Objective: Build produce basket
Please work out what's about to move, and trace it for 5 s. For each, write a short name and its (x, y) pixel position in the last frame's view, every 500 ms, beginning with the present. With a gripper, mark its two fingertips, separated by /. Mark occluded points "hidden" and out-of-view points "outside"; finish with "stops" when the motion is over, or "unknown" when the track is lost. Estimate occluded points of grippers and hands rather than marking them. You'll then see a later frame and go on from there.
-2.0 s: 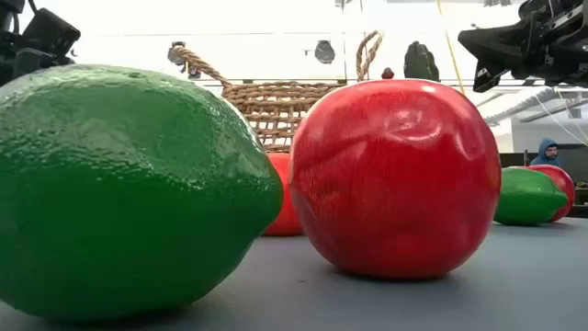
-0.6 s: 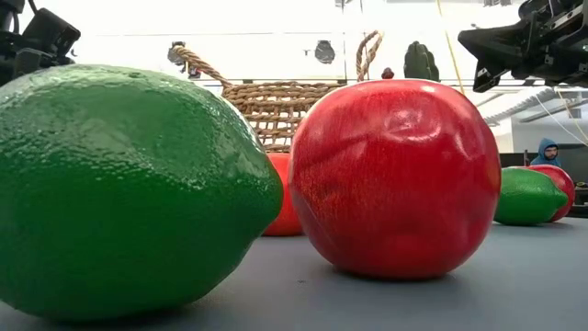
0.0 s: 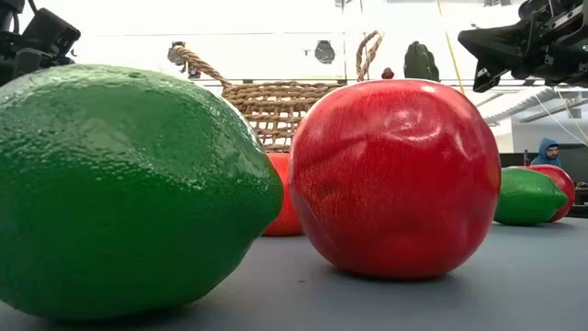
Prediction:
robot's left gripper: (135, 100)/(135, 100) (135, 101)/(135, 100) (136, 100)/(135, 100) (140, 78)/(140, 77) (143, 80)/(144, 79) (144, 66)/(145, 64) (151, 90)/(158, 84) (156, 85)/(161, 82) stops
robot's right gripper: (454, 47)/(454, 47) (454, 47)/(454, 47) (452, 33)/(451, 34) (437, 60)/(437, 60) (411, 70)/(411, 71) (399, 50)/(400, 60) (379, 57)/(388, 66) (363, 54)/(372, 64) (394, 79)/(404, 91) (457, 103)/(473, 108) (521, 146)/(543, 143)

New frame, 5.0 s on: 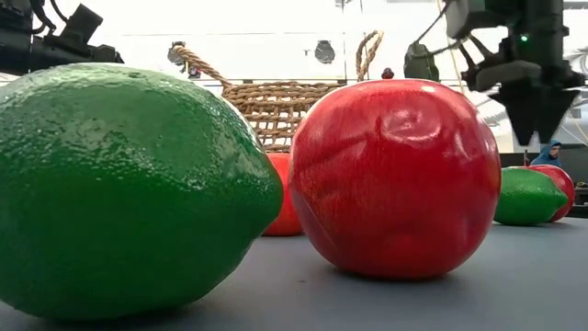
small red apple: (547, 193) (547, 193) (539, 191) (546, 193) (546, 193) (550, 192) (572, 189) (578, 189) (563, 189) stops
robot's left gripper: (153, 85)/(160, 84) (156, 82)/(162, 80) (156, 82)/(162, 80) (159, 78)/(162, 76) (161, 78)/(165, 71) (168, 93)/(175, 80) (168, 99)/(178, 92) stops
robot's right gripper: (521, 146)/(543, 143) (530, 163)/(551, 156) (515, 162)/(536, 158) (531, 159)/(551, 158) (484, 153)/(498, 159) (500, 171)/(524, 171) (524, 208)/(555, 207) (525, 207)/(547, 207) (468, 159)/(494, 169) (517, 155)/(548, 161) (529, 170)/(558, 171)

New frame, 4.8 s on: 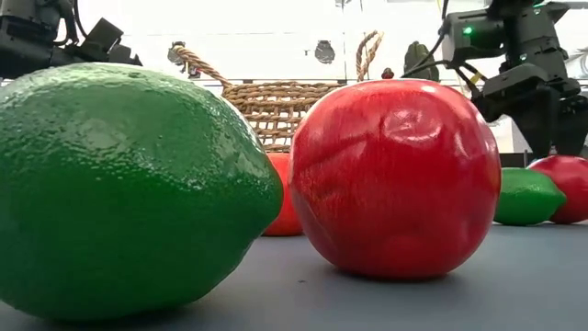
small red apple: (560, 189) (558, 189) (549, 187) (509, 169) hidden hidden (299, 19) (269, 75) (285, 121) (294, 126) (296, 119)
robot's left gripper: (168, 101)/(179, 92) (168, 102)/(178, 93) (166, 109)/(177, 101) (166, 109)/(177, 101) (166, 110)/(177, 103) (165, 114)/(175, 109) (165, 114)/(175, 109) (163, 122)/(172, 118) stops
robot's right gripper: (534, 158)/(564, 166) (522, 179)/(552, 179) (521, 198)/(552, 195) (473, 171)/(500, 170) (394, 59)/(416, 69) outside (279, 7)/(293, 12) (251, 89)/(267, 89) (278, 128)/(293, 129) (283, 143)/(300, 142) (282, 114)/(296, 118)

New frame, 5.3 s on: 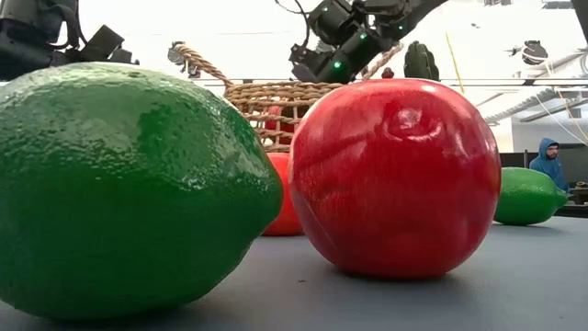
small red apple: (286, 122) (285, 122) (298, 139) hidden hidden hidden hidden hidden hidden hidden hidden
green lime: (525, 196) (525, 196) (525, 196) (525, 196) (525, 196) (524, 196) (523, 196) (515, 194) (443, 106) (377, 11) hidden
robot's left gripper: (166, 110)/(177, 99) (166, 110)/(178, 97) (166, 110)/(178, 98) (166, 113)/(177, 101) (169, 113)/(177, 97) (171, 112)/(174, 84) (171, 108)/(177, 81) (171, 105)/(178, 77) (171, 103)/(178, 75) (170, 106)/(178, 78) (168, 105)/(178, 80)
robot's right gripper: (274, 117)/(288, 122) (281, 126)/(298, 127) (293, 128)/(309, 116) (287, 14)/(307, 20) outside (436, 93)/(455, 97) (492, 183)/(512, 178) (476, 202)/(500, 203) (389, 119)/(414, 149) outside (270, 3)/(292, 23)

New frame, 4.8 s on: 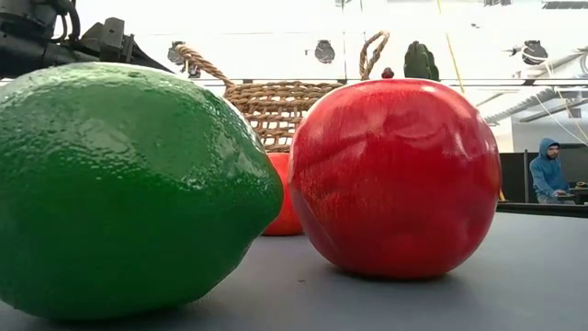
green lime: hidden (290, 65) (281, 110) (290, 137) (293, 137) hidden hidden hidden hidden hidden hidden
robot's left gripper: (169, 106)/(178, 78) (168, 101)/(178, 77) (168, 97)/(180, 76) (168, 92)/(180, 72) (168, 93)/(180, 74) (168, 94)/(180, 75) (169, 96)/(180, 77) (173, 91)/(180, 66) stops
robot's right gripper: outside (268, 56)/(289, 69) (258, 113)/(281, 118) (271, 134)/(296, 137) (272, 129)/(297, 133) (265, 115)/(294, 121) (262, 38)/(290, 53) outside outside/(399, 41) outside outside

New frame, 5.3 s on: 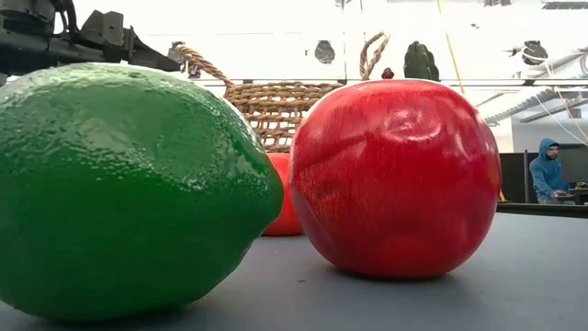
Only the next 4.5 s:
yellow-green pear: hidden hidden hidden (485, 63) (307, 43) (278, 99) hidden hidden hidden hidden
robot's left gripper: (173, 92)/(180, 66) (173, 89)/(180, 64) (173, 89)/(180, 63) (172, 103)/(180, 76) (172, 104)/(179, 78) (170, 110)/(178, 87) (170, 109)/(178, 88) (170, 109)/(178, 88) (171, 106)/(178, 87) (173, 81)/(181, 59)
robot's right gripper: outside outside outside outside outside (300, 87)/(301, 87) (296, 98)/(302, 99) outside/(293, 9) outside outside

